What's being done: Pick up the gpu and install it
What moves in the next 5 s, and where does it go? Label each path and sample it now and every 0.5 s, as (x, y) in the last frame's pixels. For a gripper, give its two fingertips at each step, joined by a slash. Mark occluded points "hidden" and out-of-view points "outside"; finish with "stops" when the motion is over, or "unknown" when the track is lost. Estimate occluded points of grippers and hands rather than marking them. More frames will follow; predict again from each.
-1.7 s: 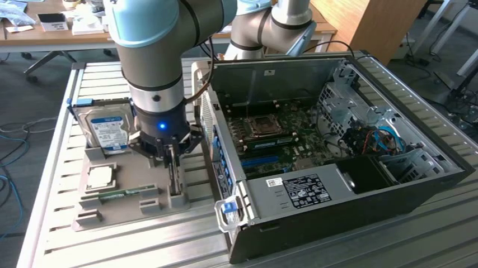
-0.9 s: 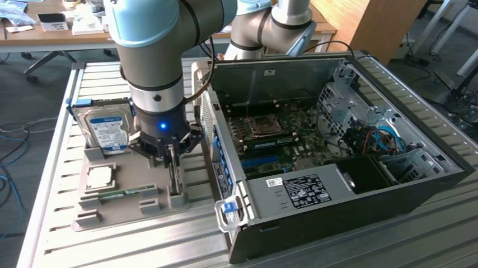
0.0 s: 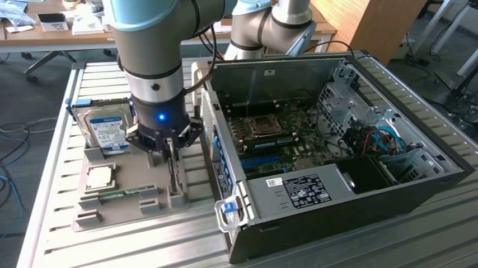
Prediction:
slim graphics card: (173, 165) (172, 162) (172, 158) (171, 155) (171, 153) (170, 151) (170, 148) stops
gripper: (176, 159)/(167, 161) (176, 155)/(167, 157) (175, 151)/(166, 153) (175, 149)/(166, 150) (174, 147)/(165, 149) (174, 145)/(165, 147) (174, 143)/(164, 144) stops

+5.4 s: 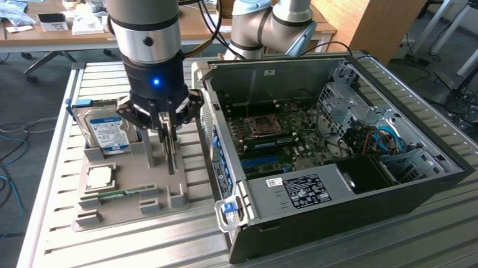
slim graphics card: (169, 144) (169, 143) (169, 142) (168, 140) (168, 138) (167, 135) (167, 132) (166, 130) (166, 128) stops
gripper: (173, 139)/(164, 141) (173, 138)/(164, 139) (173, 137)/(163, 138) (173, 135)/(163, 136) (172, 133)/(163, 134) (172, 131)/(162, 132) (172, 128)/(162, 130) (171, 126)/(161, 127) (171, 124)/(161, 125) stops

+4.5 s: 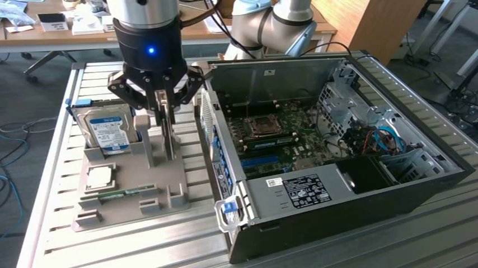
slim graphics card: (166, 126) (166, 124) (165, 123) (165, 121) (165, 120) (165, 119) (165, 118) (165, 118) (165, 117) stops
gripper: (171, 122)/(161, 124) (171, 121)/(160, 122) (171, 119)/(160, 120) (170, 118)/(160, 119) (170, 117)/(160, 118) (170, 116)/(160, 117) (170, 116)/(160, 117) (170, 116)/(160, 117) (170, 115)/(159, 116) (170, 112)/(159, 113) (169, 110)/(158, 111)

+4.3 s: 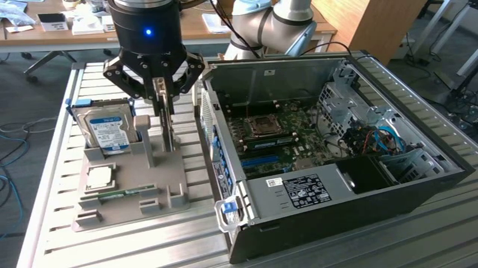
slim graphics card: (164, 115) (164, 114) (164, 112) (164, 111) (164, 109) (164, 108) (164, 107) (163, 106) (163, 104) (163, 102) (162, 100)
gripper: (170, 113)/(159, 114) (169, 110)/(159, 112) (169, 109)/(158, 110) (169, 108)/(158, 109) (169, 107)/(158, 108) (169, 106)/(158, 107) (169, 105)/(158, 107) (169, 104)/(158, 106) (168, 103)/(157, 104) (168, 101)/(157, 102) (168, 99)/(157, 100)

